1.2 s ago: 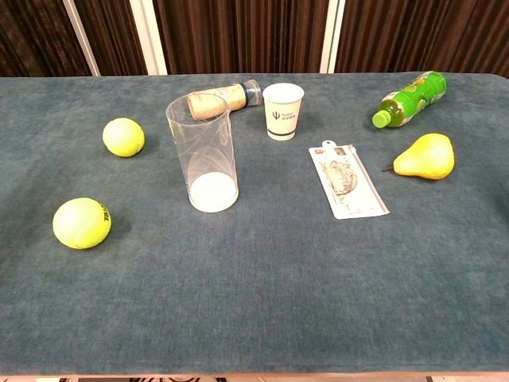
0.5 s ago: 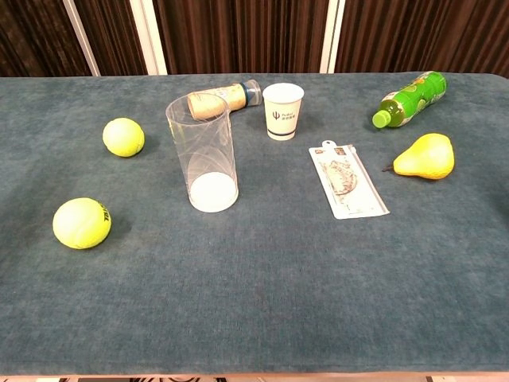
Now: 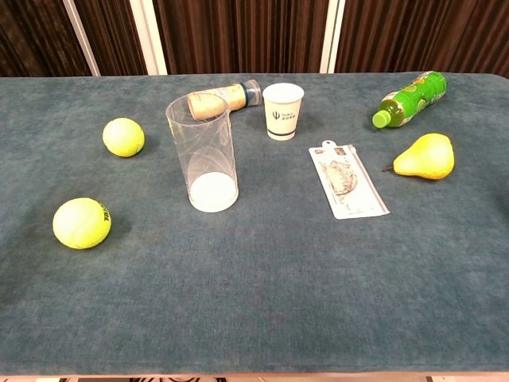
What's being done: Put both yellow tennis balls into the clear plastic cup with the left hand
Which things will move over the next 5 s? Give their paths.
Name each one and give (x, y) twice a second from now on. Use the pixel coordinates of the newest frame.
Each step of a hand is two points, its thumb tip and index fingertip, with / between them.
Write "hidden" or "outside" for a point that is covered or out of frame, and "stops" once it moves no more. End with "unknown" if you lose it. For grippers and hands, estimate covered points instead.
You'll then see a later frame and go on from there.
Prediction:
yellow tennis ball: (82, 224) (82, 224) (82, 224) (81, 223) (77, 221) (84, 173) (154, 37) (199, 63) (208, 86) (200, 102) (216, 181)
left robot hand: outside (31, 226)/(88, 145) (78, 259)/(143, 187) (77, 258)/(129, 205) (76, 246)/(109, 216) (87, 199)/(116, 162) (160, 69)/(186, 27) (203, 94)/(230, 55) (212, 116)/(239, 79) (195, 113)/(226, 72) (161, 105)/(198, 52)

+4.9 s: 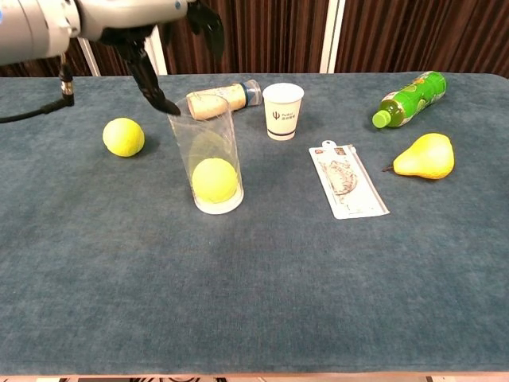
yellow tennis ball: (123, 137) (123, 137) (123, 137) (124, 137) (125, 138) (129, 125) (151, 62) (177, 32) (207, 95) (212, 142) (210, 146)
left robot hand: (181, 113)/(218, 61) (112, 98)/(146, 47) (100, 124)/(131, 81) (113, 154)/(138, 115) (120, 165)/(145, 131) (131, 145)/(150, 121) (156, 86)/(177, 57) (181, 60)/(204, 21) (204, 110)/(236, 68) (169, 105)/(214, 39) (73, 103)/(123, 24)

